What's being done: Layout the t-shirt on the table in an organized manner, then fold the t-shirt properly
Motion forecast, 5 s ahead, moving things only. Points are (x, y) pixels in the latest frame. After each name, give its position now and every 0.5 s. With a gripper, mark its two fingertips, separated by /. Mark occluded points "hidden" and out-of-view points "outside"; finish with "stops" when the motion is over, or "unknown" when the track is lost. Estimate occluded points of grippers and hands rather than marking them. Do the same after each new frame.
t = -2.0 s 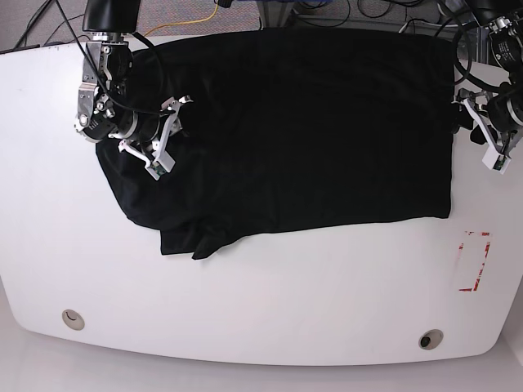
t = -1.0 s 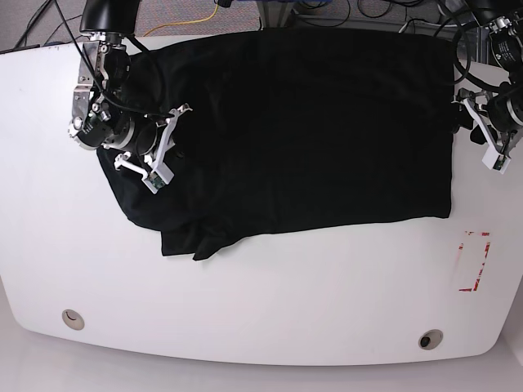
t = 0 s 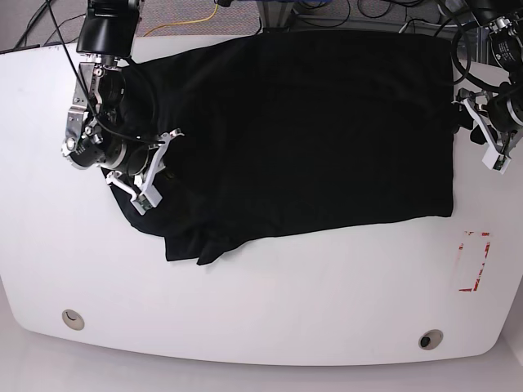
robot's left gripper: (469, 144)/(446, 134) (469, 144)/(446, 135) (469, 144)/(446, 134) (468, 145)/(445, 136) (458, 156)/(435, 146) (458, 155)/(435, 145) (462, 176)/(439, 168) (464, 185)/(443, 181) (461, 177)/(441, 173) stops
robot's right gripper: (178, 176)/(177, 176) (165, 184)/(164, 184) (157, 175)/(147, 179) (165, 188)/(122, 206) (125, 181)/(83, 190) (116, 154)/(85, 160) (120, 179)/(86, 181) (106, 188)/(75, 186) (121, 164)/(85, 176) (136, 129)/(116, 137) (135, 122)/(127, 124)

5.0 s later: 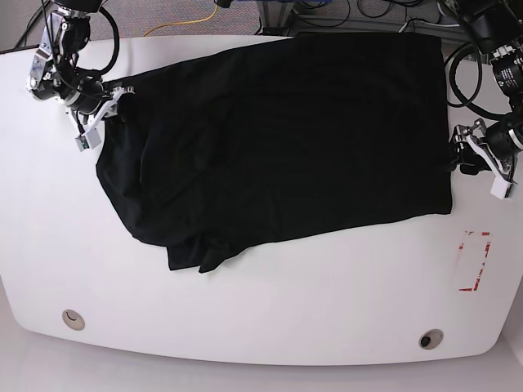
black t-shirt: (279, 145) (276, 140) (270, 131) (265, 126) stops
robot's left gripper: (462, 177)/(441, 174) (461, 172)/(440, 169) (461, 172)/(440, 169) (460, 166)/(440, 162) (460, 167)/(440, 164) (461, 173)/(441, 170) (462, 177)/(441, 174) (462, 180)/(442, 177) (462, 180)/(442, 177) (462, 182)/(442, 179) (463, 204)/(442, 205)
robot's right gripper: (135, 122)/(127, 124) (130, 104)/(124, 105) (128, 83)/(121, 84) (127, 74)/(120, 75) (140, 82)/(101, 93) (111, 151)/(67, 160) (112, 202)/(78, 202) (121, 212)/(93, 206) (133, 211)/(105, 205) (143, 203)/(125, 202) (137, 198)/(133, 198)

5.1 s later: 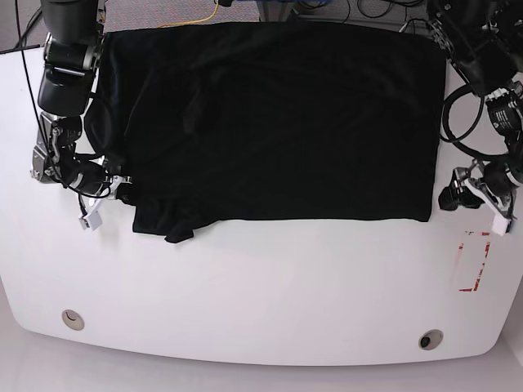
black t-shirt: (264, 124) (264, 124) (264, 124) (264, 124) (264, 124) (264, 126) (264, 139) (262, 154) (261, 149) (264, 131) (268, 114)
robot's left gripper: (465, 214)/(445, 215) (463, 225)/(440, 228) (436, 216)/(410, 220) (425, 218)/(401, 220) (413, 216)/(399, 216) (410, 215)/(409, 216) (419, 242)/(418, 242) (420, 250)/(419, 250) (425, 230)/(425, 230) (430, 182)/(429, 182) (437, 159)/(437, 159)
robot's right gripper: (137, 198)/(133, 198) (138, 198)/(134, 198) (142, 198)/(138, 198) (143, 199)/(139, 199) (143, 199)/(139, 199) (140, 202)/(139, 202) (132, 230)/(131, 230) (129, 232)/(128, 232) (123, 229)/(122, 229) (120, 189)/(119, 190) (126, 163)/(125, 163)

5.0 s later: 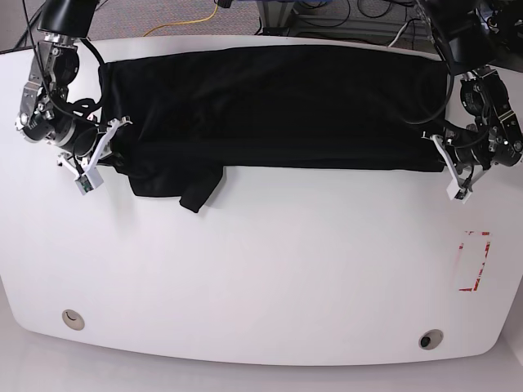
black t-shirt: (268, 114) (270, 107) (271, 103) (272, 103) (273, 103) (273, 103) (273, 103) (274, 102) (275, 99) (276, 96) (277, 95)
robot's left gripper: (436, 160)/(436, 159) (449, 146)/(438, 142) (471, 149)/(446, 139) (476, 160)/(450, 149) (479, 170)/(453, 158) (480, 170)/(454, 158) (480, 168)/(454, 156) (479, 168)/(453, 156) (479, 168)/(453, 156) (479, 167)/(453, 156) (478, 162)/(452, 150)
robot's right gripper: (126, 164)/(125, 165) (131, 142)/(109, 150) (109, 146)/(68, 159) (132, 184)/(93, 192) (150, 181)/(117, 184) (174, 178)/(142, 180) (168, 176)/(165, 176) (181, 179)/(178, 180) (214, 142)/(212, 143) (238, 87)/(237, 90) (236, 41)/(234, 48)

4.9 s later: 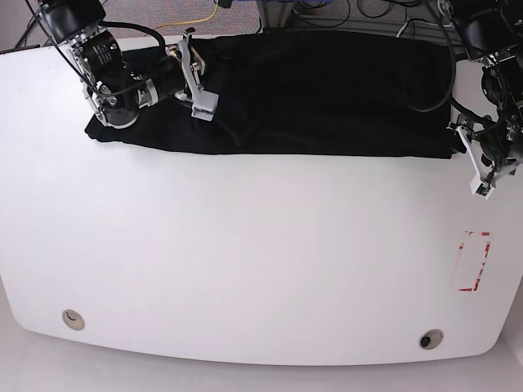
black t-shirt: (277, 95) (277, 94) (277, 94) (277, 94) (277, 94) (275, 108) (269, 137) (265, 147) stops
robot's left gripper: (478, 163)/(452, 151) (477, 161)/(452, 150) (479, 168)/(453, 155) (452, 168)/(432, 157) (430, 110)/(426, 108) (423, 93)/(419, 91) (420, 135)/(417, 133) (427, 137)/(422, 134) (467, 183)/(444, 172) (479, 199)/(452, 194) (460, 201)/(435, 199)
robot's right gripper: (237, 45)/(236, 50) (237, 28)/(228, 63) (236, 56)/(227, 89) (203, 129)/(201, 130) (166, 110)/(164, 112) (152, 104)/(151, 105) (143, 140)/(142, 141) (137, 150)/(136, 150) (134, 151)/(132, 152) (135, 151)/(134, 151) (138, 152)/(137, 152)

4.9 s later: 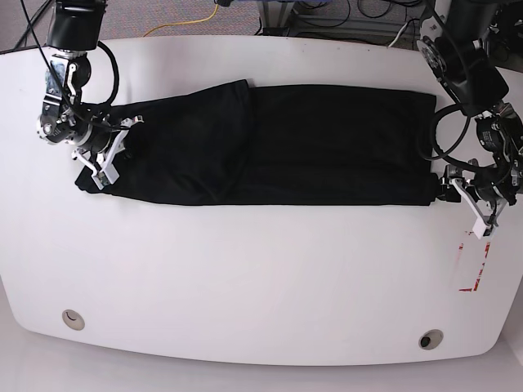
black t-shirt: (263, 146) (264, 147) (264, 147) (264, 147) (264, 147) (264, 147) (266, 142) (268, 135) stops
robot's left gripper: (463, 202)/(438, 200) (446, 201)/(422, 198) (445, 201)/(423, 198) (435, 199)/(414, 196) (428, 199)/(417, 197) (427, 199)/(418, 197) (433, 183)/(430, 182) (455, 178)/(452, 177) (459, 178)/(456, 177) (438, 165)/(435, 164) (437, 138)/(434, 137)

